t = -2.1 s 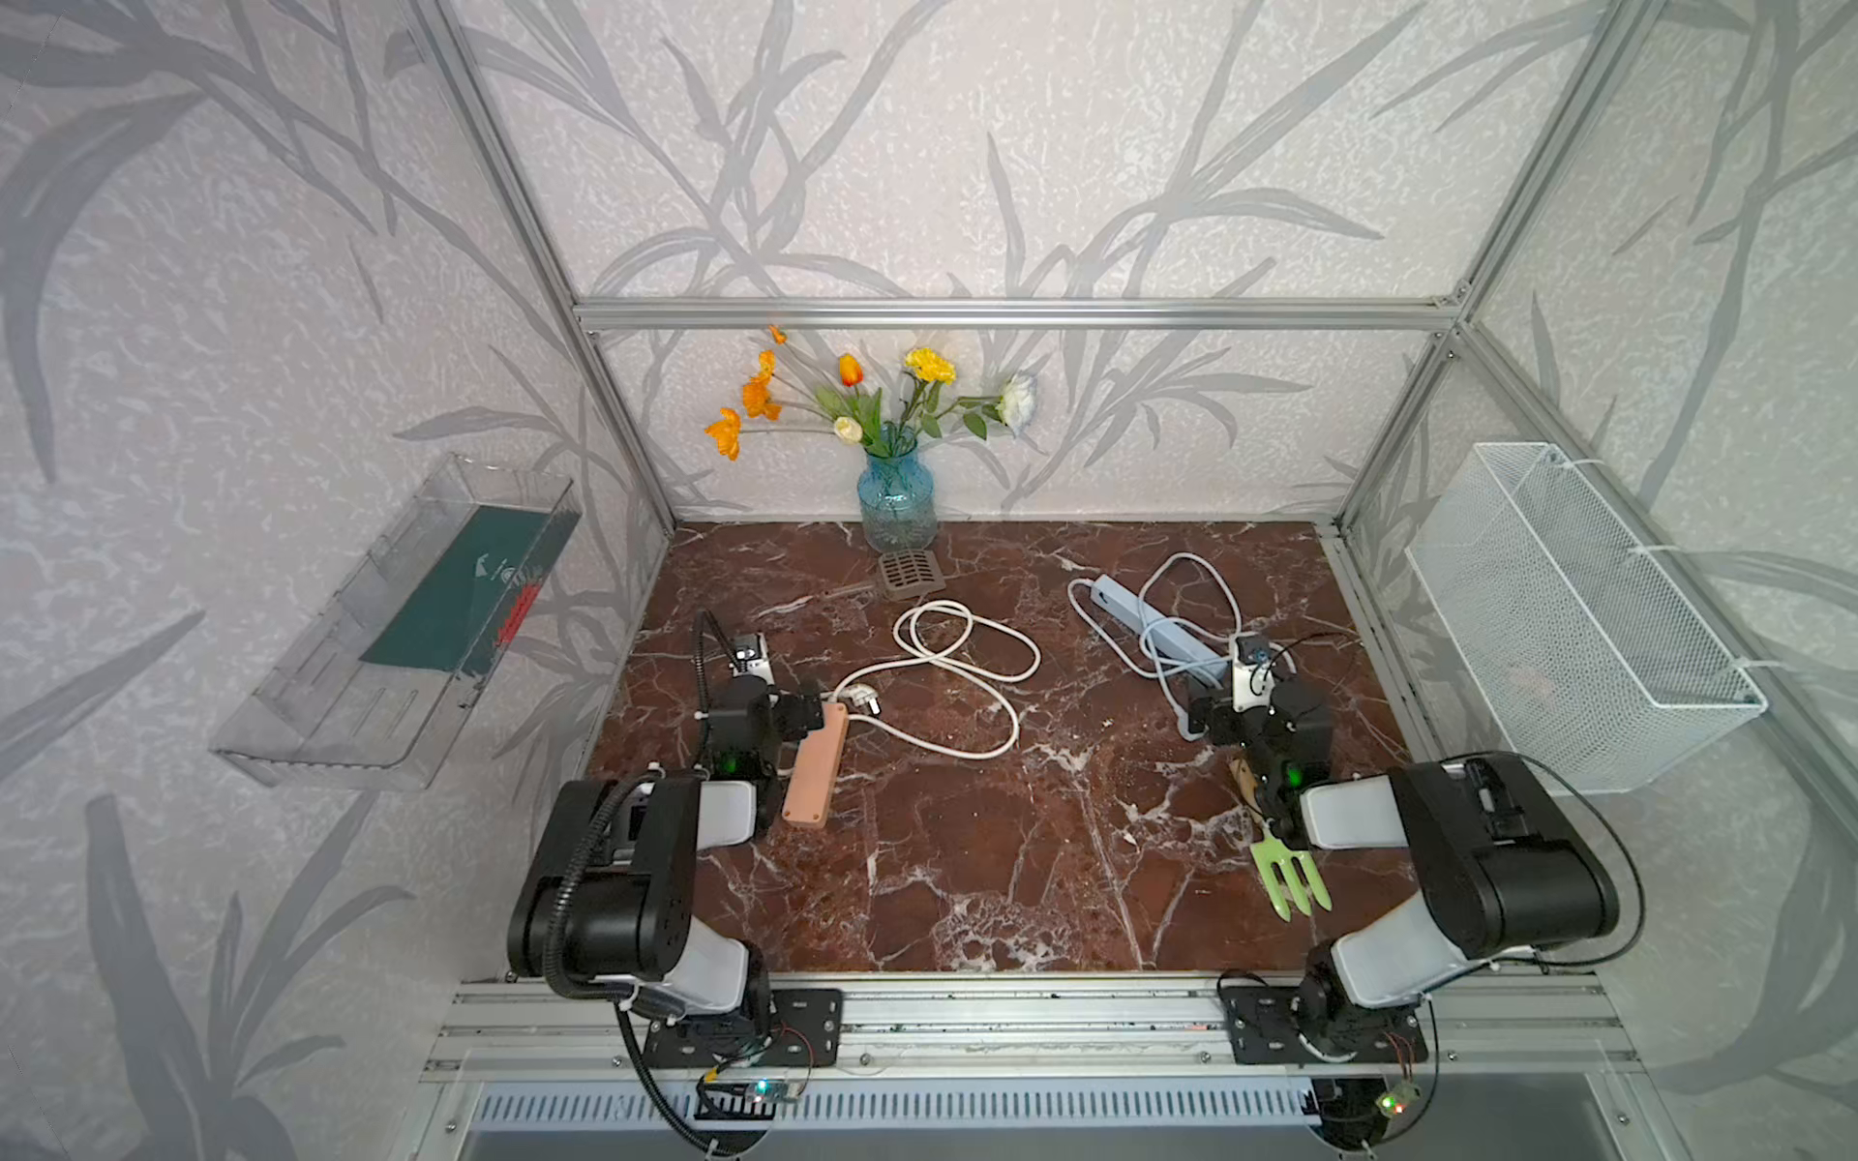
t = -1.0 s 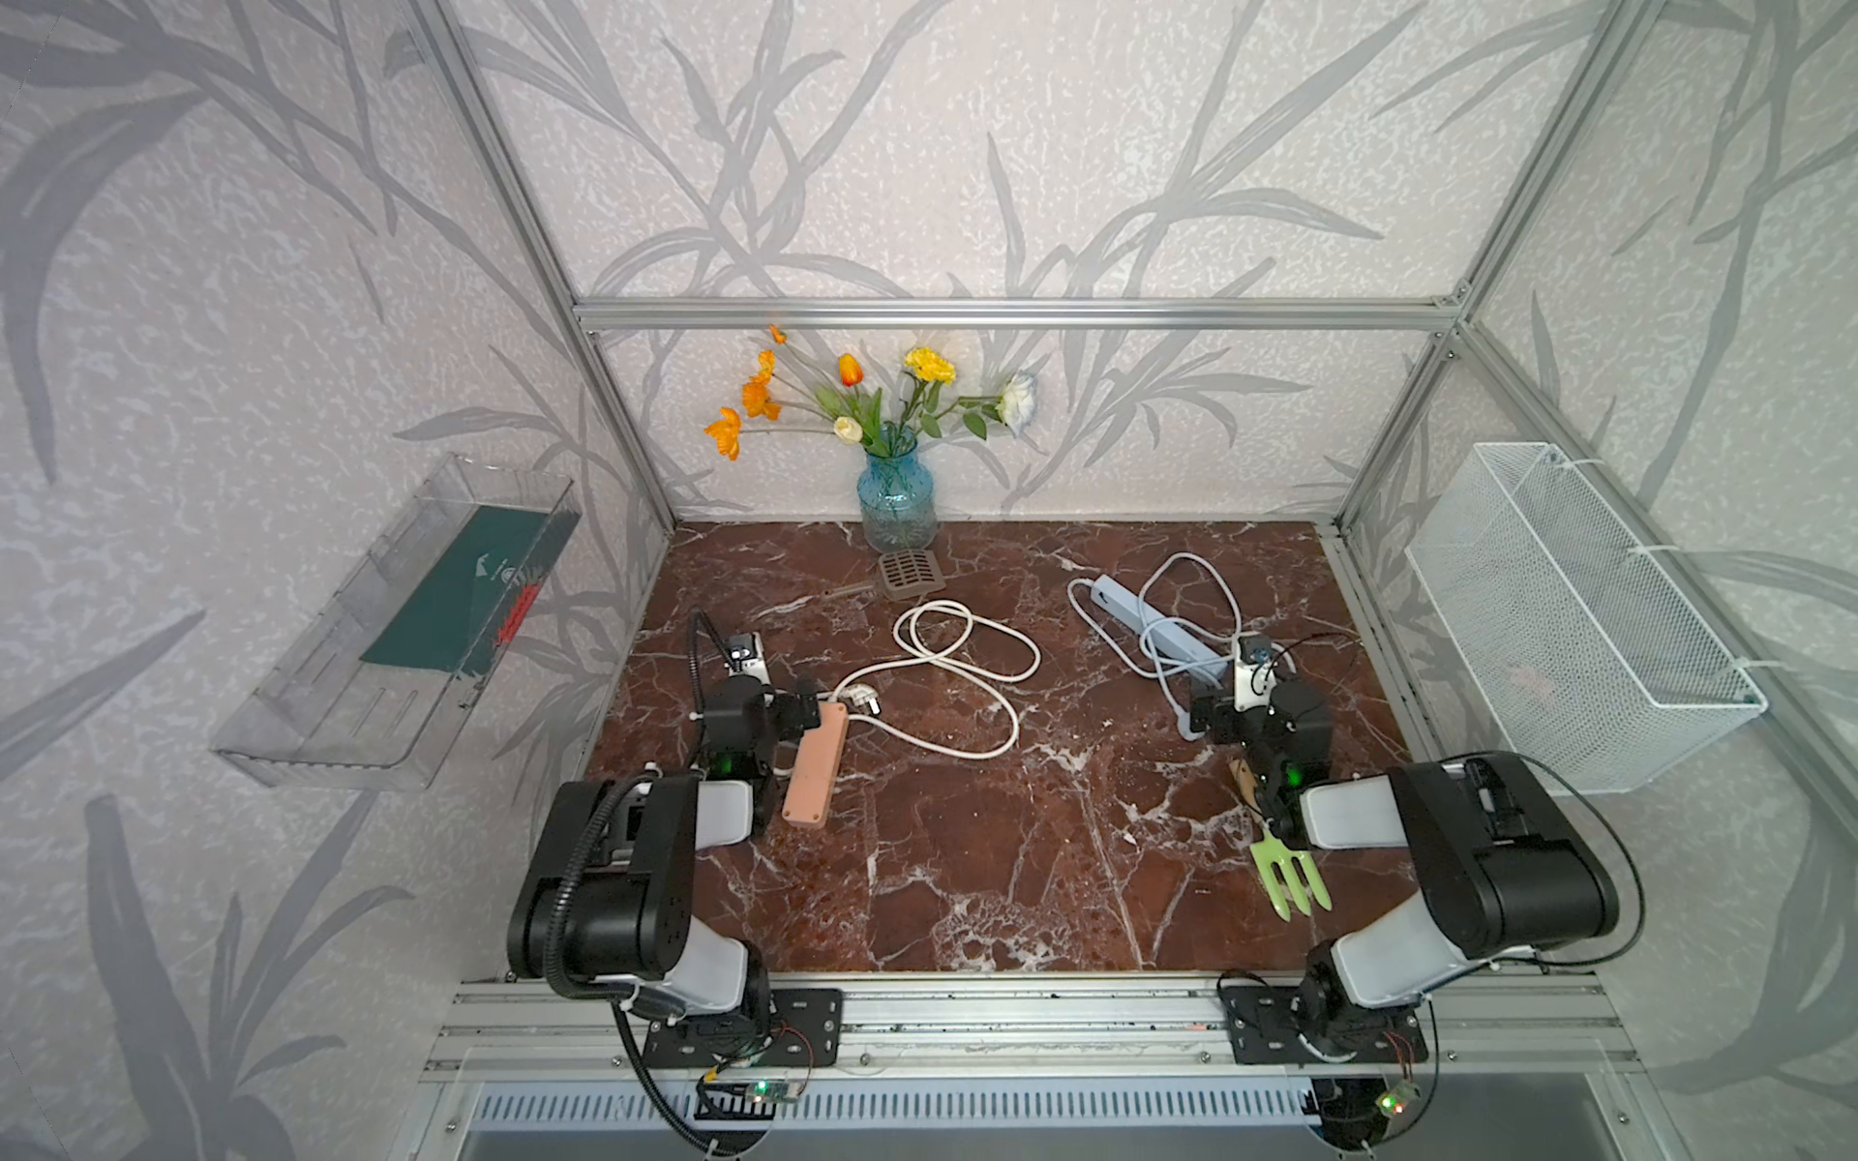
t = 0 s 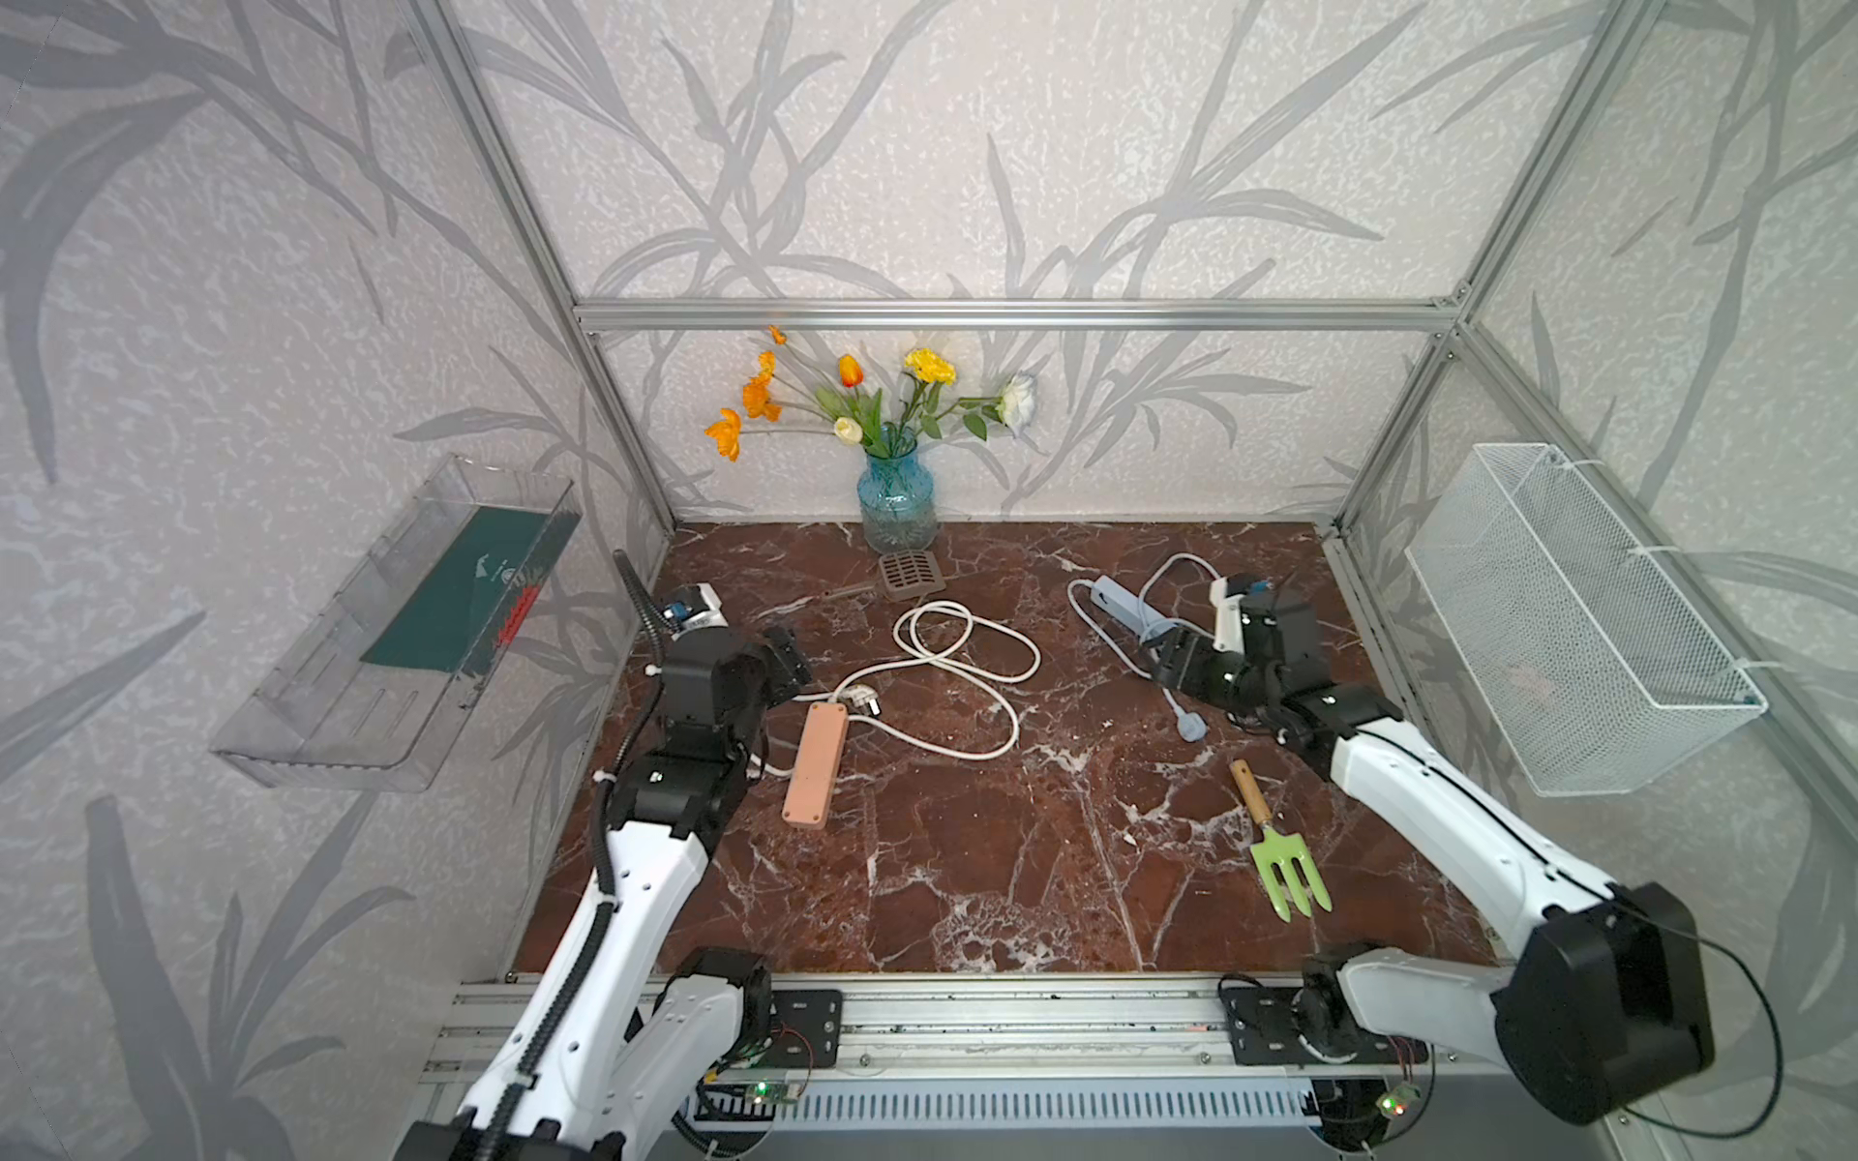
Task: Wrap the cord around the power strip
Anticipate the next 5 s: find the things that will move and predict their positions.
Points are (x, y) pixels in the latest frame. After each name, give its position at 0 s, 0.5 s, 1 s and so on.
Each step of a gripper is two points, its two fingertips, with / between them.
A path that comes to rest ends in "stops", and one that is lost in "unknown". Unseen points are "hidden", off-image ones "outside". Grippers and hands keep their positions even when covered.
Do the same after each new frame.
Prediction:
pink power strip: (816, 763) (816, 763) (823, 763) (855, 733) (947, 664) (980, 674) (1002, 677) (1021, 679) (1027, 654) (974, 557) (983, 511)
white cord with plug: (935, 676) (935, 676) (935, 676) (935, 669) (966, 664) (979, 689) (985, 696) (989, 699) (992, 700) (979, 669) (971, 640)
robot's left gripper: (734, 655)/(791, 628) (763, 751)/(838, 731) (791, 773)/(845, 765) (834, 752)/(870, 748) (961, 664)/(988, 671) (987, 670)/(1011, 684) (1027, 649)/(1041, 655) (1037, 678)/(1050, 682) (1016, 677)/(1045, 684) (969, 605)/(991, 605) (976, 541)/(998, 543)
robot's right gripper: (1140, 650)/(1182, 666) (1006, 721)/(1053, 722) (990, 720)/(1035, 721) (988, 718)/(1030, 720) (991, 623)/(1025, 653) (1023, 605)/(1047, 639) (998, 607)/(1026, 628) (1012, 606)/(1032, 624) (1025, 576)/(1041, 598) (1042, 555)/(1065, 581) (1074, 654)/(1130, 644)

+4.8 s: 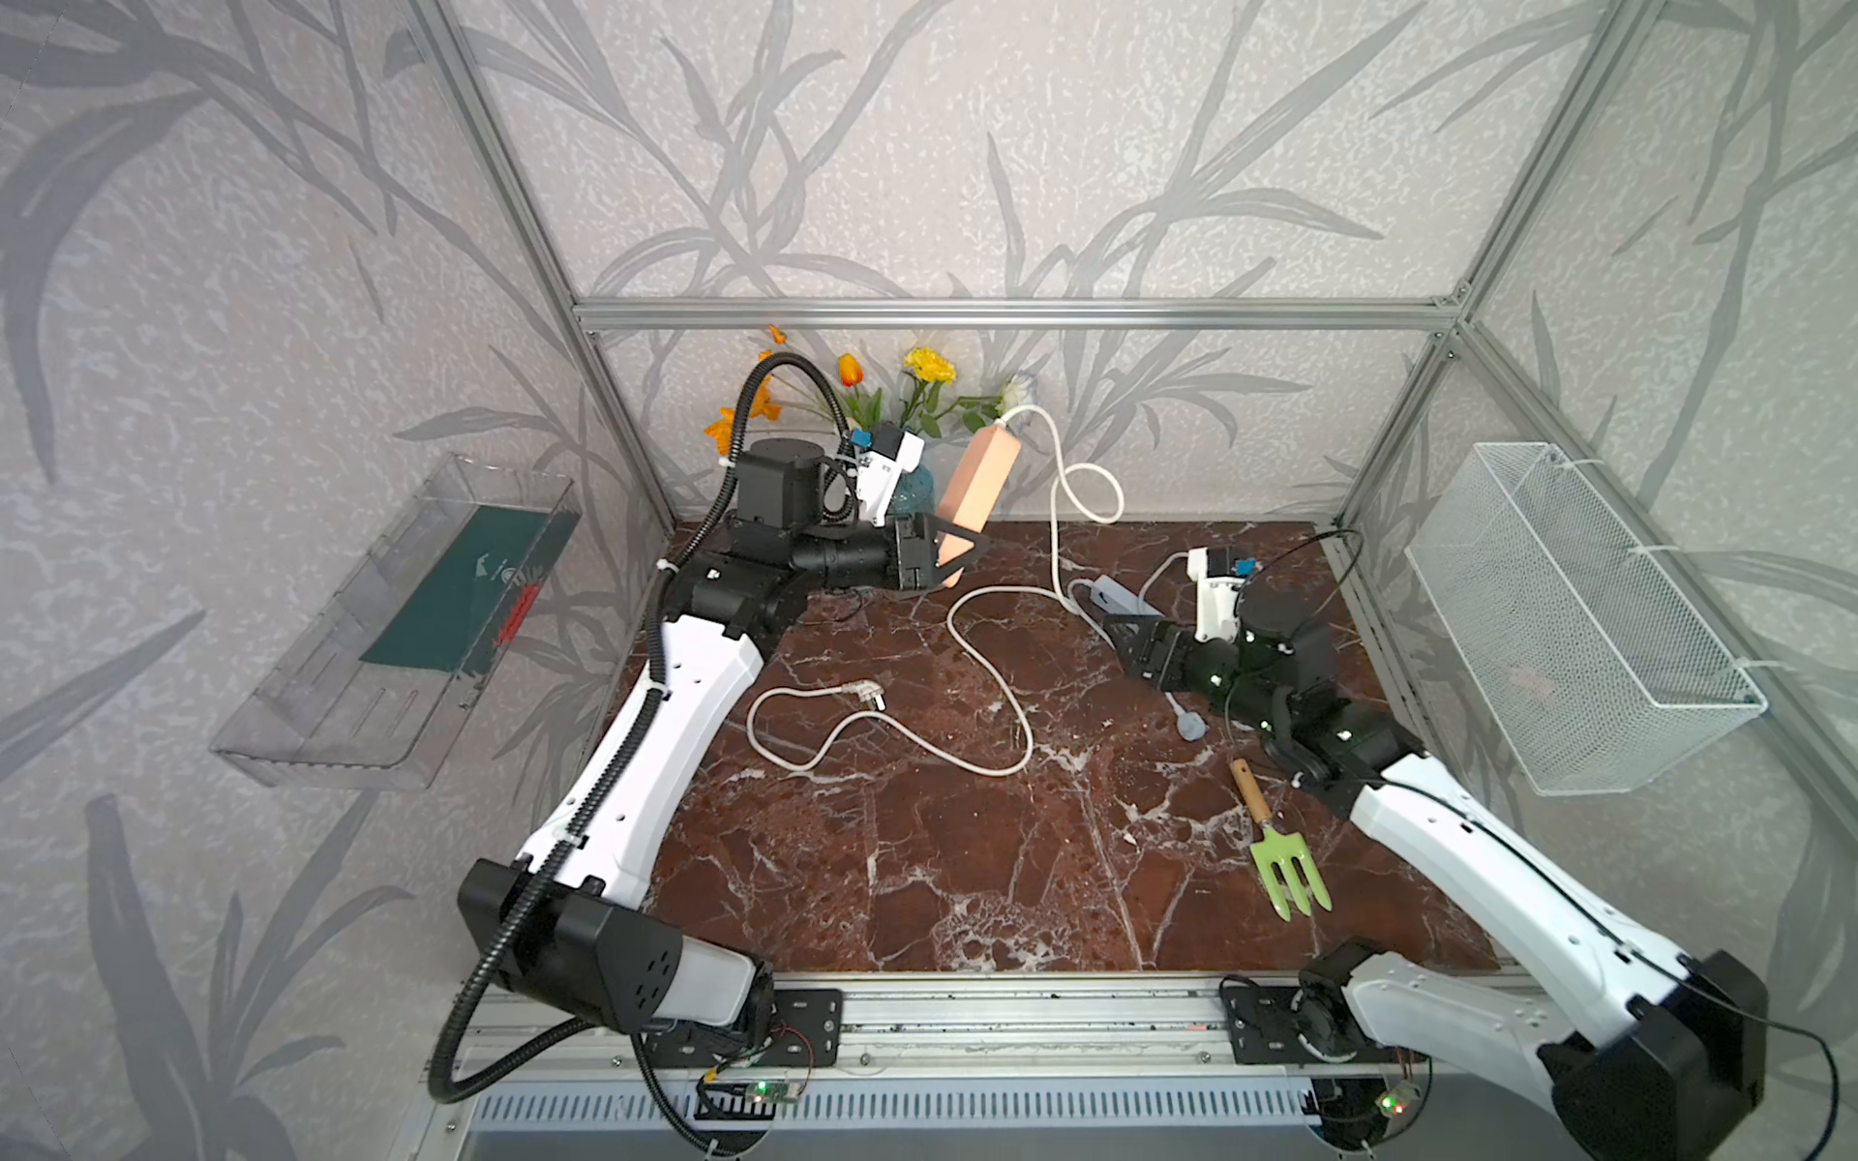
pink power strip: (972, 508) (1004, 517) (923, 430) (952, 514) (1031, 640) (1031, 621) (1031, 556) (991, 495) (973, 506) (1016, 583) (1053, 612)
white cord with plug: (967, 639) (978, 644) (946, 627) (964, 705) (969, 741) (987, 707) (989, 673) (980, 665) (972, 678) (987, 682) (1001, 664)
robot's left gripper: (963, 542)/(986, 544) (989, 553)/(1011, 556) (916, 471)/(942, 468) (881, 510)/(914, 520) (994, 660)/(1011, 687) (988, 634)/(1001, 673) (989, 579)/(1008, 621) (965, 497)/(994, 529) (909, 513)/(936, 541) (968, 585)/(983, 624) (1016, 618)/(1028, 662)
robot's right gripper: (1105, 622)/(1152, 625) (1047, 610)/(1102, 591) (1047, 619)/(1051, 616) (1044, 751)/(1046, 745) (1080, 594)/(1084, 589) (1114, 546)/(1118, 541) (1109, 542)/(1113, 538) (1078, 583)/(1081, 581) (1073, 618)/(1076, 613) (1090, 539)/(1093, 533) (1109, 519)/(1112, 514)

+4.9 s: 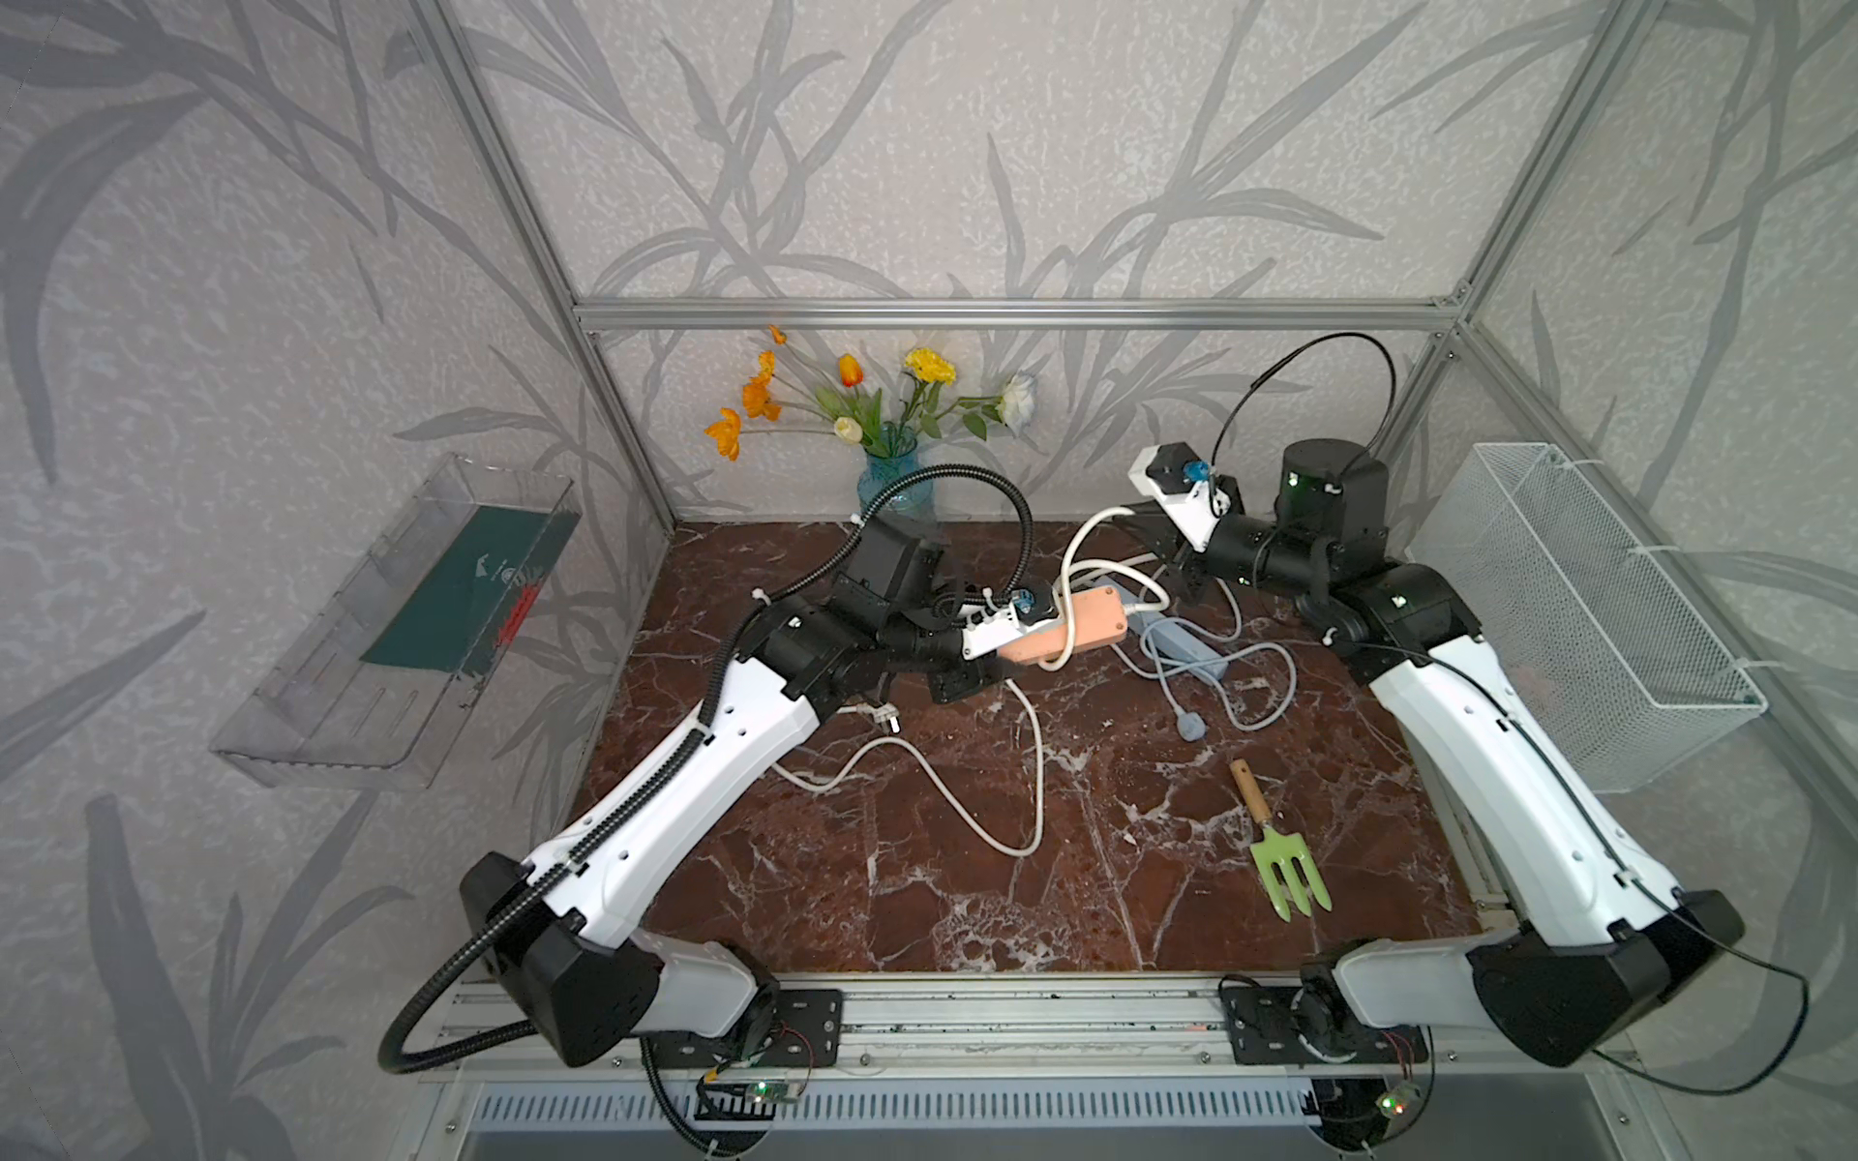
pink power strip: (1054, 630) (1052, 565) (1069, 512) (1104, 479) (1099, 458) (1117, 459) (1030, 424) (951, 446) (990, 542) (1062, 582) (1074, 531)
white cord with plug: (1004, 668) (992, 653) (991, 639) (1003, 625) (997, 615) (1003, 616) (1001, 641) (1016, 669) (1044, 678) (1069, 655) (1067, 638)
robot's left gripper: (1015, 625)/(1026, 670) (1007, 571)/(1030, 607) (1047, 522)/(1073, 559) (1066, 500)/(1091, 540) (1066, 483)/(1094, 521) (1079, 484)/(1107, 522) (1015, 452)/(1048, 485) (877, 459)/(911, 488) (948, 577)/(964, 615) (1025, 608)/(1036, 656) (1018, 532)/(1043, 567)
robot's right gripper: (1117, 518)/(1120, 513) (1063, 537)/(1066, 534) (1022, 559)/(1031, 554) (1037, 597)/(1059, 595) (1007, 599)/(1050, 598) (957, 545)/(997, 554) (1008, 581)/(1012, 581) (1096, 617)/(1100, 614) (1114, 504)/(1120, 500) (1128, 434)/(1132, 430) (1061, 528)/(1065, 527)

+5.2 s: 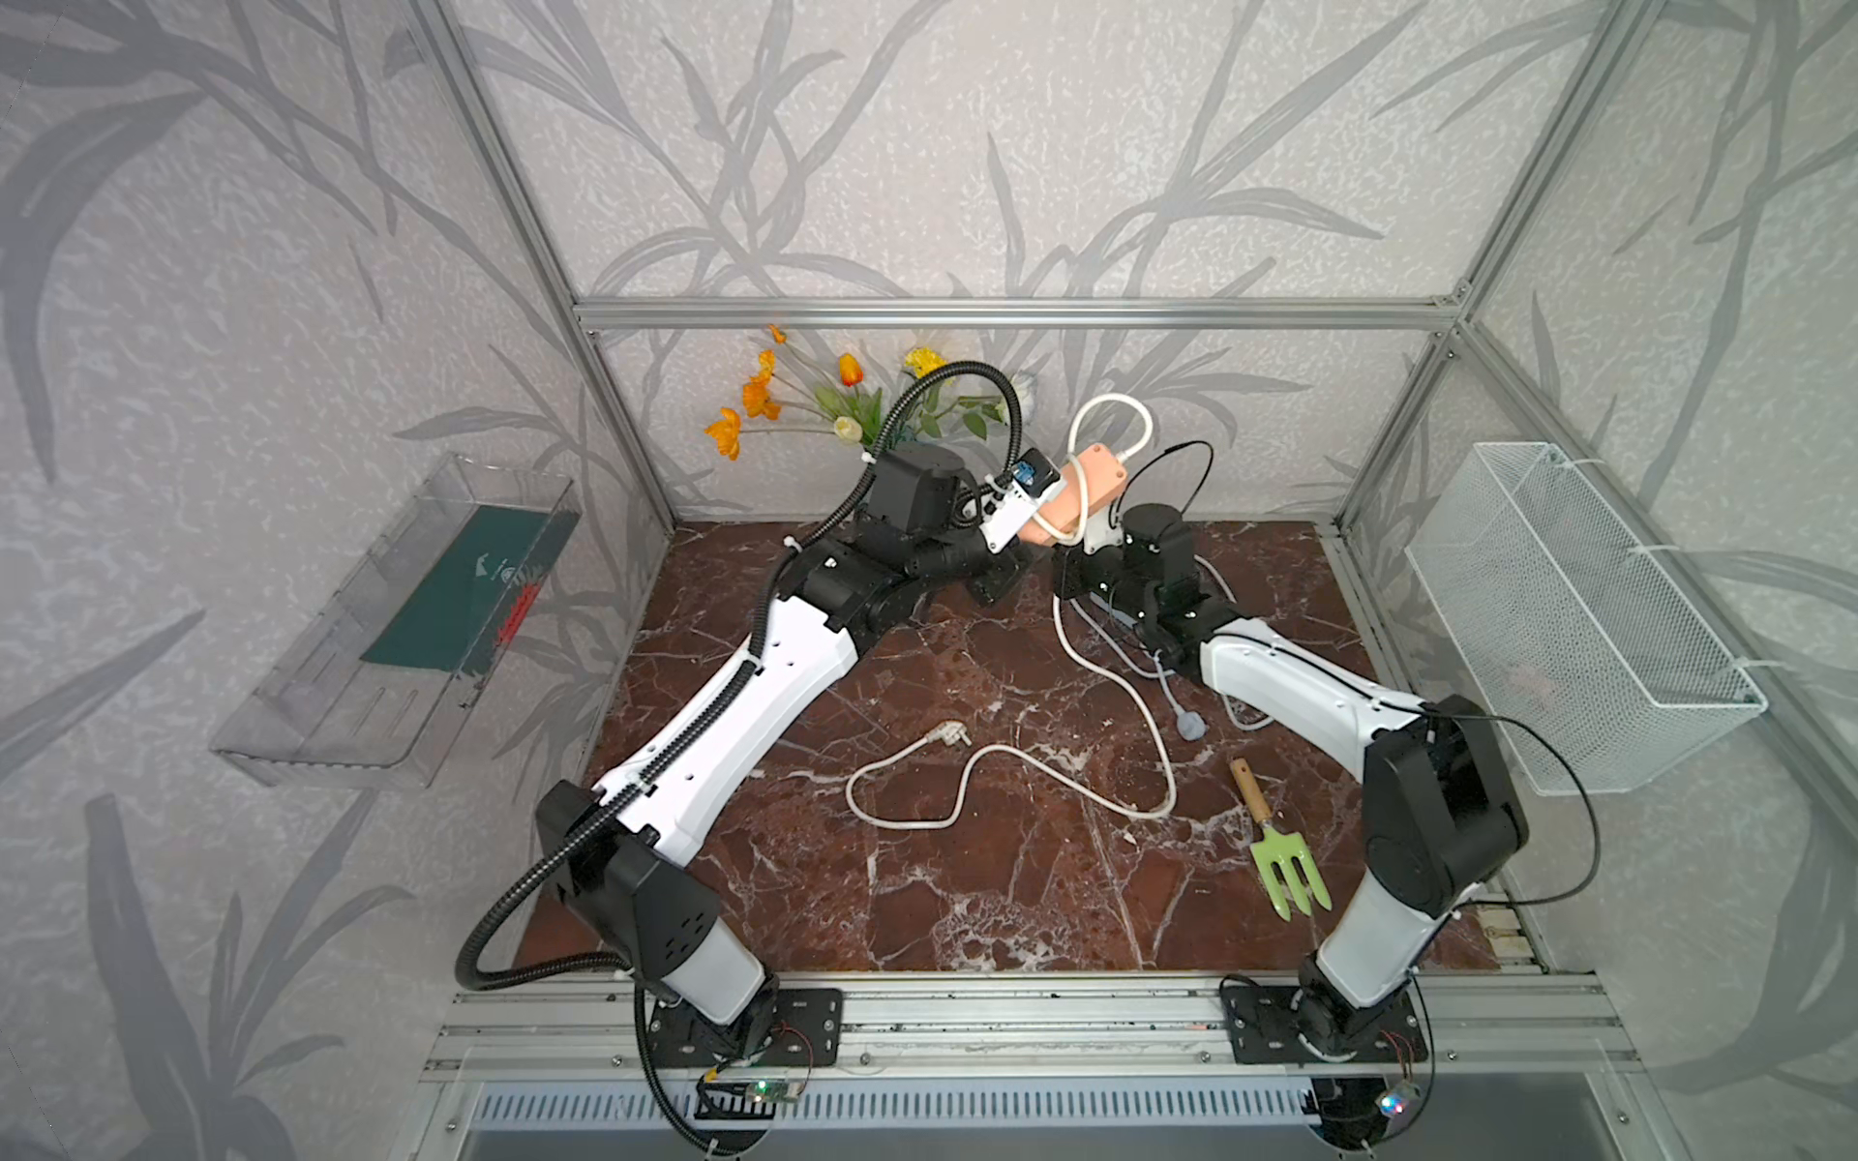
pink power strip: (1068, 499) (1121, 488) (1006, 463) (1004, 554) (1042, 582) (1053, 573) (1064, 591) (1075, 562) (1087, 501) (1087, 472) (1078, 465)
white cord with plug: (1063, 633) (1074, 618) (1039, 618) (1045, 662) (1067, 635) (1075, 623) (1074, 614) (1093, 584) (1106, 559) (1105, 545) (1100, 539)
robot's left gripper: (1020, 513)/(1046, 547) (1072, 500)/(1097, 540) (952, 477)/(982, 509) (942, 555)/(959, 589) (990, 585)/(1001, 627) (1002, 569)/(1016, 612) (1033, 589)/(1045, 636) (1045, 569)/(1061, 613) (1055, 490)/(1078, 534) (1049, 478)/(1074, 521) (1040, 468)/(1068, 509)
robot's right gripper: (1044, 534)/(1048, 533) (1034, 549)/(1046, 549) (1067, 598)/(1072, 597) (1072, 594)/(1076, 590) (1070, 476)/(1073, 471) (1068, 467)/(1076, 458) (1087, 455)/(1096, 442) (1059, 475)/(1068, 467) (1000, 519)/(1016, 516) (1007, 538)/(1032, 533) (1029, 516)/(1077, 513)

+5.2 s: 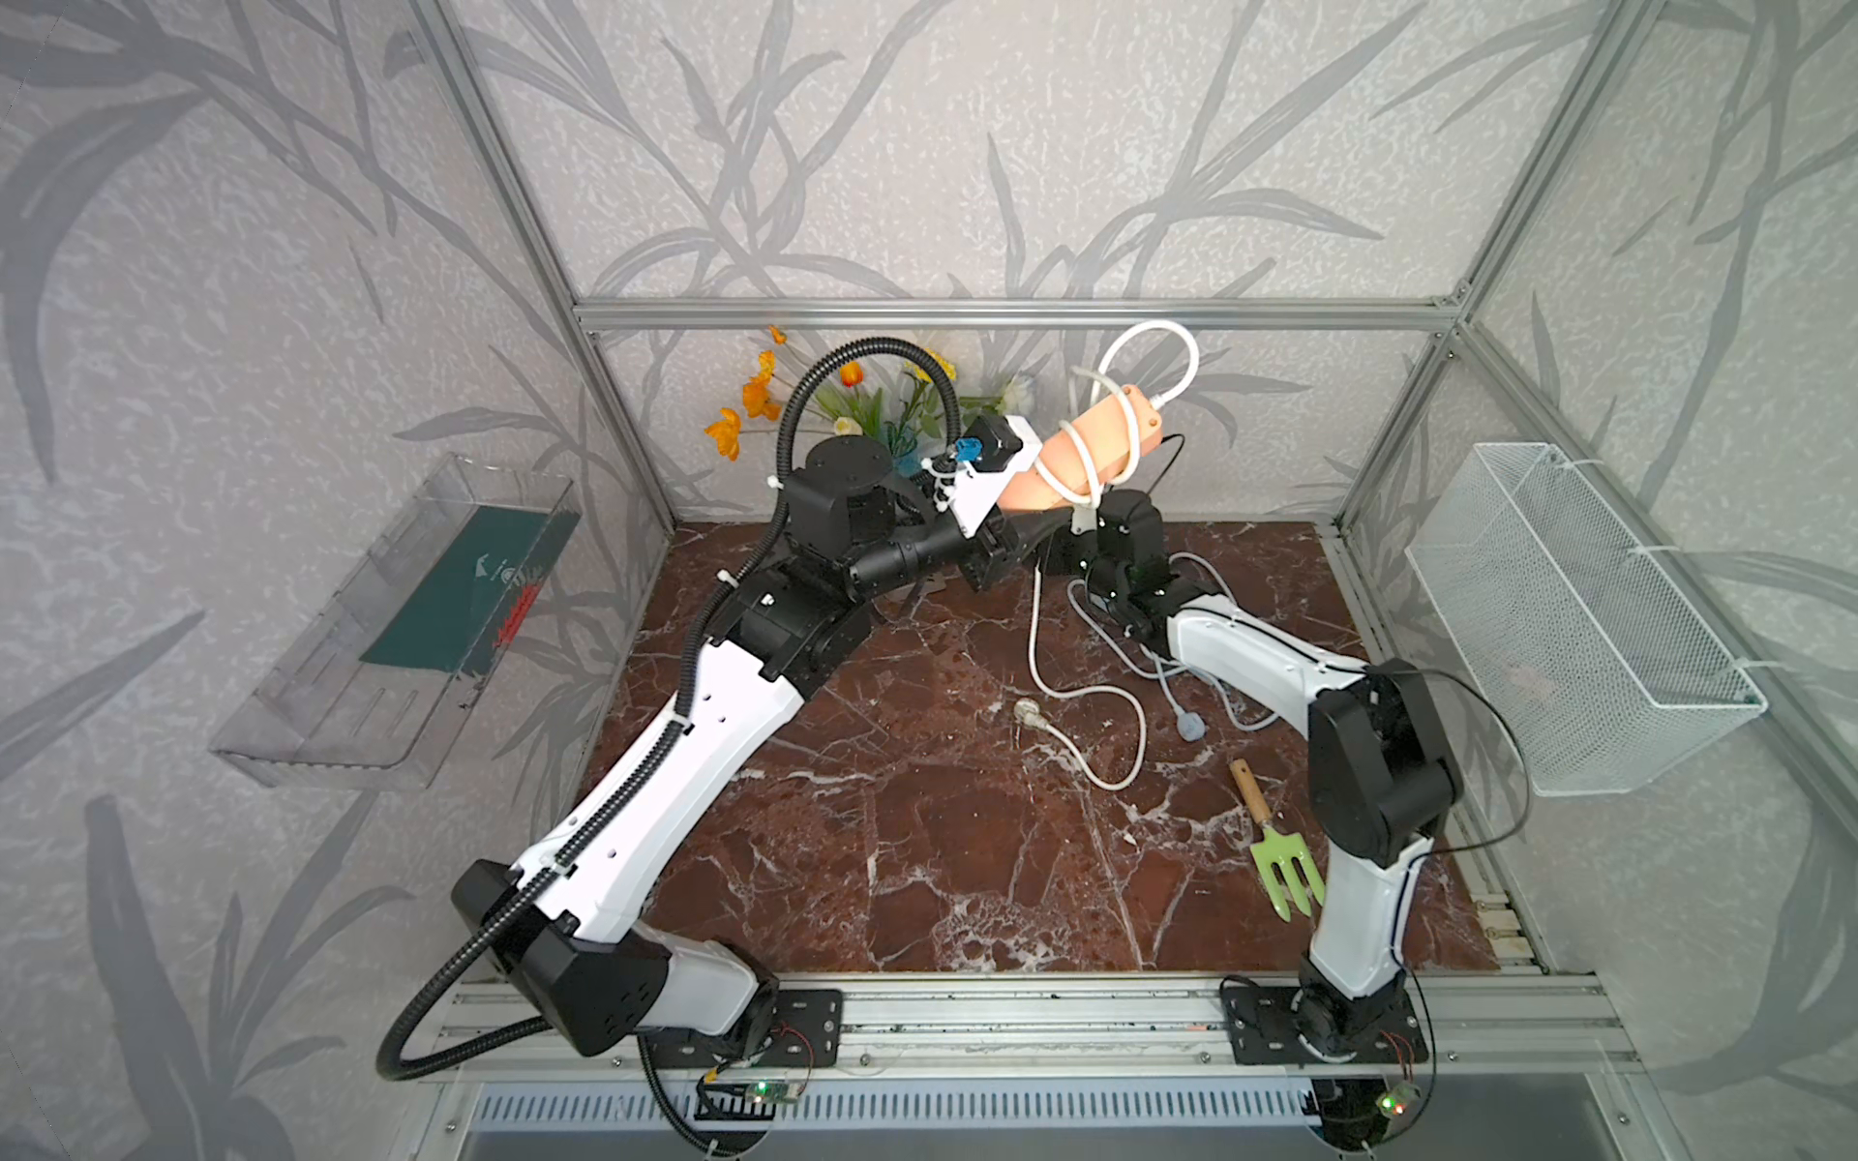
pink power strip: (1074, 461) (1014, 410) (924, 507) (999, 598) (978, 542) (957, 500) (969, 518) (948, 501) (984, 429) (978, 408) (918, 443)
white cord with plug: (1097, 537) (1065, 518) (1016, 576) (1074, 560) (1050, 543) (1030, 533) (1039, 542) (1015, 527) (1032, 458) (1022, 437) (964, 466)
robot's left gripper: (1040, 468)/(1068, 509) (983, 428)/(1017, 461) (871, 510)/(899, 536) (960, 592)/(975, 630) (974, 539)/(997, 578) (913, 498)/(944, 525) (935, 527)/(955, 565) (906, 511)/(929, 549) (933, 428)/(957, 474) (935, 413)/(959, 462) (855, 443)/(878, 483)
robot's right gripper: (1014, 518)/(1061, 518) (1032, 576)/(1036, 575) (1065, 597)/(1068, 592) (1096, 405)/(1100, 402) (1036, 473)/(1040, 471) (1026, 570)/(1029, 567) (1016, 540)/(1018, 535) (1007, 518)/(1017, 502) (1010, 495)/(1035, 478) (1038, 502)/(1061, 490) (1055, 549)/(1059, 545)

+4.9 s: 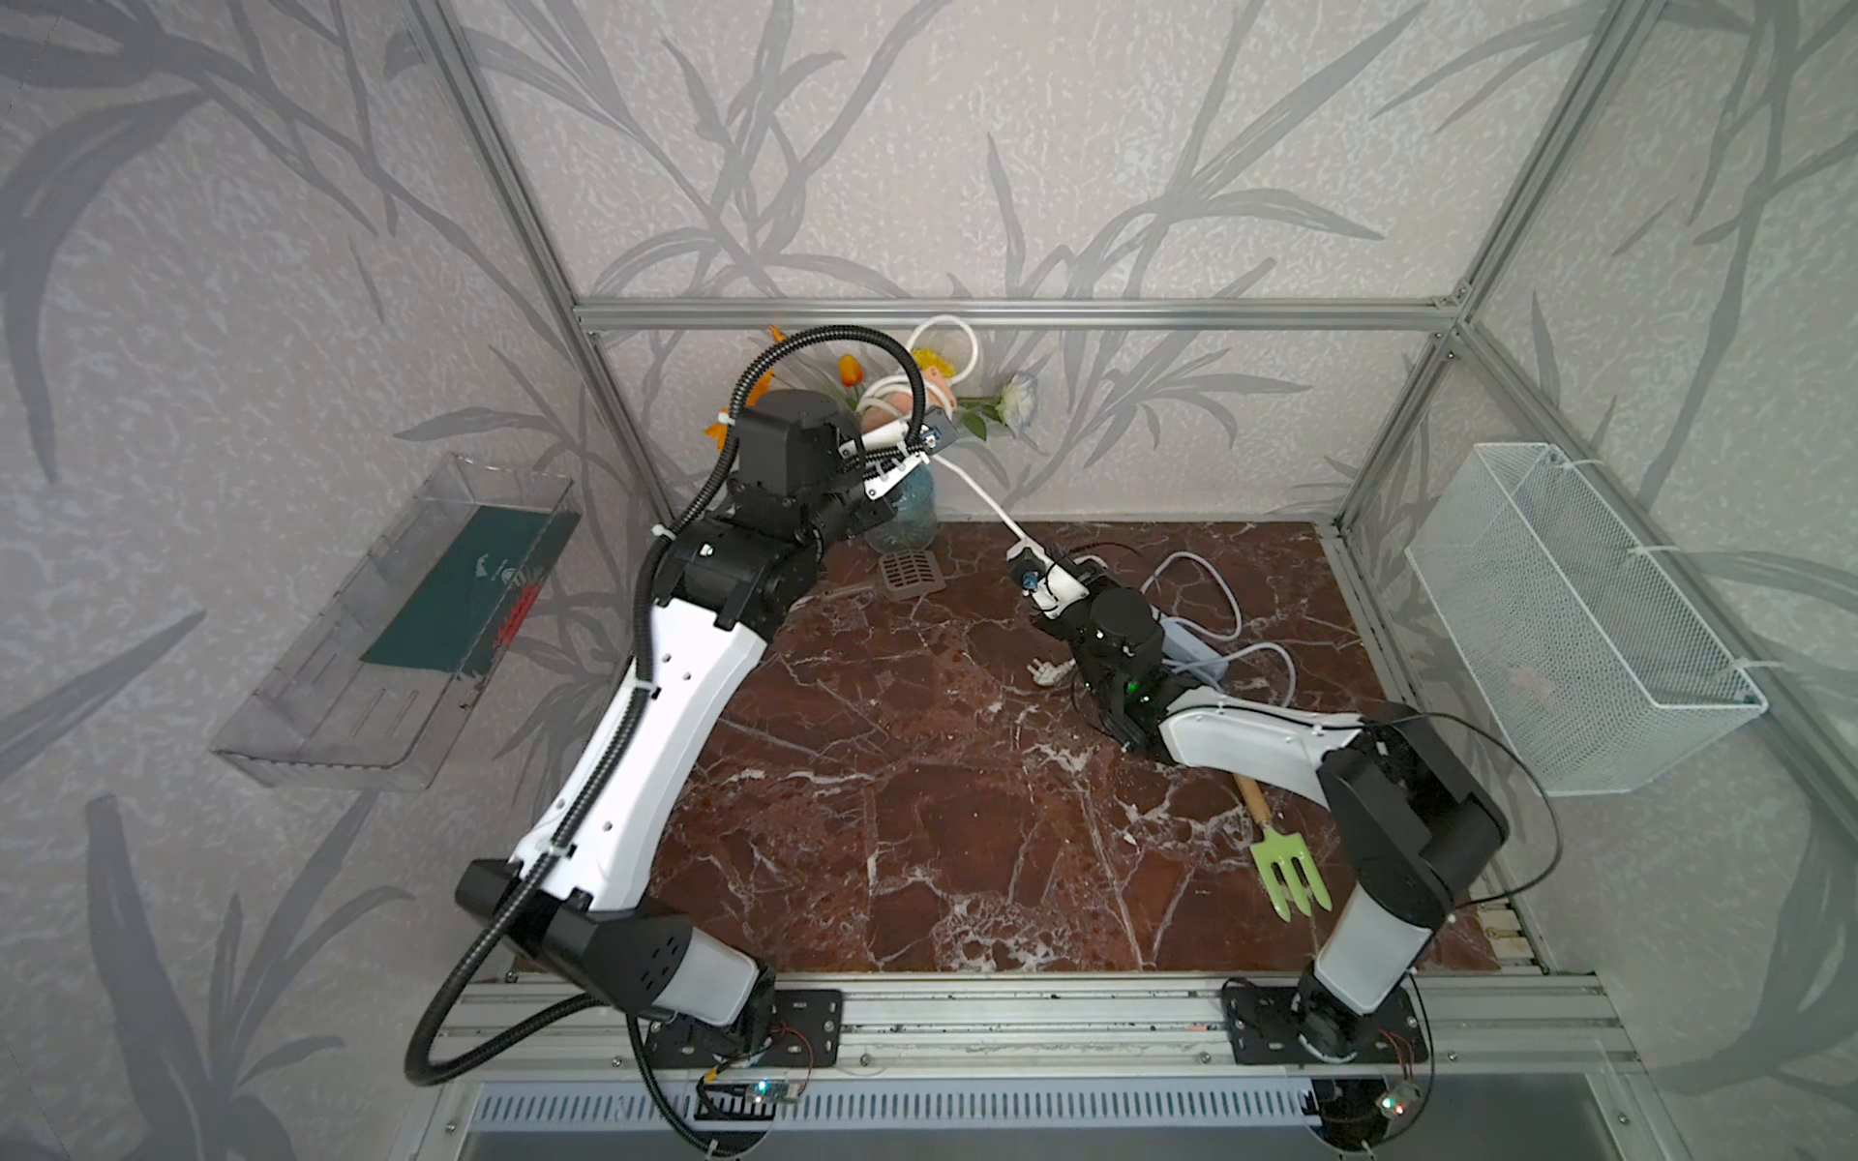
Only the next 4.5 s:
pink power strip: (903, 421) (1016, 586) (1069, 588) (1079, 583) (1054, 577) (1013, 558) (1004, 567) (1004, 583) (1007, 547) (1017, 482)
white cord with plug: (949, 450) (1060, 572) (1105, 562) (1102, 556) (1102, 546) (1069, 536) (1052, 544) (1039, 557) (1049, 533) (1062, 479)
robot's left gripper: (856, 421)/(882, 462) (969, 580)/(980, 621) (1041, 592)/(1055, 639) (1065, 567)/(1086, 613) (1031, 565)/(1050, 610) (1009, 556)/(1027, 591) (959, 531)/(983, 556) (993, 574)/(1007, 608) (993, 539)/(1008, 570) (1001, 471)/(1018, 497)
robot's right gripper: (1051, 546)/(1055, 543) (1106, 430)/(1111, 427) (1068, 415)/(1071, 411) (1043, 454)/(1045, 453) (1079, 421)/(1081, 418) (1052, 417)/(1054, 413) (1016, 477)/(1019, 472) (1002, 417)/(1005, 411) (990, 455)/(992, 450) (1009, 445)/(1016, 439)

